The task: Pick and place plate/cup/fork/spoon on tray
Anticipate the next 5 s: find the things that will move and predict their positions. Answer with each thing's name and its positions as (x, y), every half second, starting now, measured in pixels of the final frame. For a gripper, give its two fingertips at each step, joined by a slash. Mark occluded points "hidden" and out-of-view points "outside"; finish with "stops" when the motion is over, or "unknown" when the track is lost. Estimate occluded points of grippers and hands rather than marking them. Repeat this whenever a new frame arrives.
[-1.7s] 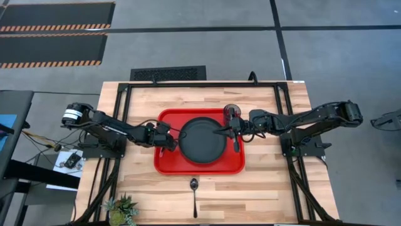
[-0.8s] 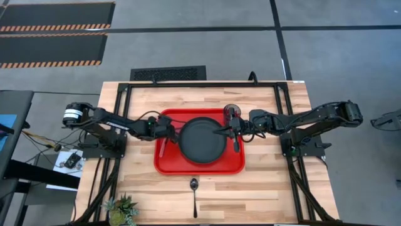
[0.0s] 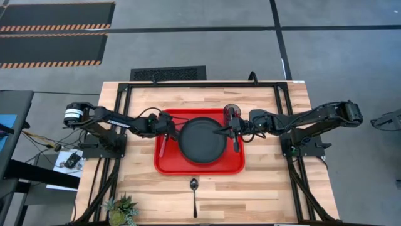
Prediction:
robot's left gripper: (172, 125)/(172, 125) (170, 124)/(170, 124) (172, 136)/(172, 136) (165, 139)/(165, 139) (166, 139)/(166, 139) (168, 137)/(168, 137) (171, 141)/(171, 141) (175, 163)/(175, 163) (184, 184)/(184, 186) (187, 187)/(188, 191) (189, 181)/(191, 185)
robot's right gripper: (214, 132)/(214, 131) (214, 132)/(214, 131) (214, 132)/(214, 131) (214, 132)/(214, 131) (214, 132)/(214, 131) (214, 132)/(214, 131) (214, 132)/(214, 131) (214, 137)/(214, 136) (217, 144)/(217, 144) stops

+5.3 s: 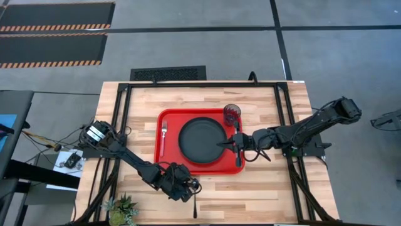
robot's left gripper: (190, 180)/(193, 184) (194, 181)/(196, 185) (194, 183)/(195, 188) (188, 193)/(188, 194) (179, 183)/(179, 184) stops
robot's right gripper: (217, 145)/(217, 144) (217, 145)/(217, 144) (218, 149)/(218, 149) (223, 166)/(223, 165) (210, 189)/(211, 185) (199, 194)/(201, 186) (195, 188)/(198, 181) (195, 186)/(197, 180) (194, 187)/(196, 182) (193, 187)/(193, 185) (191, 187)/(191, 186)

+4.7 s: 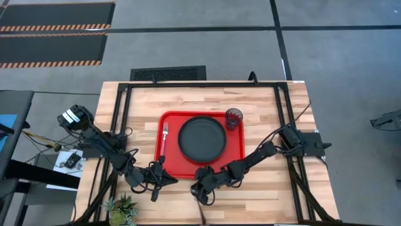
dark metal spoon: (199, 204) (199, 182) (191, 158) (187, 151) (186, 149) (184, 148) (183, 147) (180, 144) (176, 141) (173, 140) (172, 140)
robot's left gripper: (178, 182)/(178, 182) (178, 179)/(178, 179) (179, 160)/(181, 166) (181, 146)/(186, 154) (184, 141)/(188, 148) (187, 141)/(189, 144) (187, 143)/(188, 143) (178, 148)/(178, 148) (175, 144)/(175, 144) (172, 140)/(172, 140) (175, 142)/(175, 142)
robot's right gripper: (193, 187)/(193, 187) (193, 176)/(193, 175) (198, 140)/(198, 140) (197, 136)/(197, 135) (196, 135)/(196, 135) (196, 135)/(196, 135) (194, 137)/(196, 135) (200, 144)/(205, 138) (211, 136)/(212, 136) stops

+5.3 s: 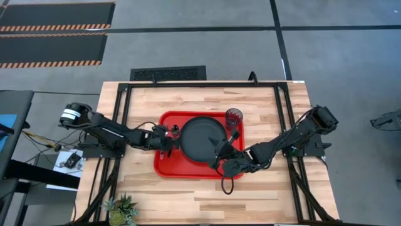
robot's left gripper: (174, 141)/(174, 141) (171, 140)/(172, 140) (171, 139)/(173, 140) (172, 138)/(173, 139) (166, 157)/(166, 157) (167, 171)/(167, 171) (167, 169)/(167, 169) (167, 167)/(167, 167) (169, 163)/(169, 163) stops
robot's right gripper: (209, 138)/(210, 138) (209, 138)/(209, 138) (209, 139)/(209, 138) (206, 161)/(206, 160) (232, 193)/(232, 192) (235, 182)/(235, 182) (238, 179)/(238, 179) (235, 178)/(235, 178) (207, 152)/(207, 152) (200, 160)/(200, 160) (195, 161)/(195, 161)

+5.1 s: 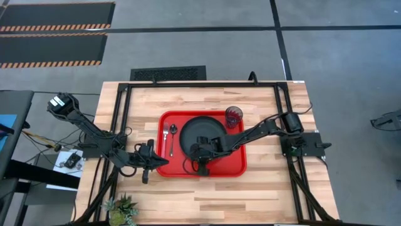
robot's left gripper: (169, 162)/(169, 162) (169, 160)/(169, 160) (173, 153)/(173, 153) (174, 142)/(174, 142) (166, 136)/(166, 136) (159, 130)/(159, 130) (157, 126)/(157, 126) stops
robot's right gripper: (193, 161)/(193, 161) (191, 159)/(191, 159) (210, 153)/(209, 153) (230, 145)/(230, 145) (245, 137)/(245, 137) (251, 133)/(251, 133) (250, 125)/(250, 124) stops

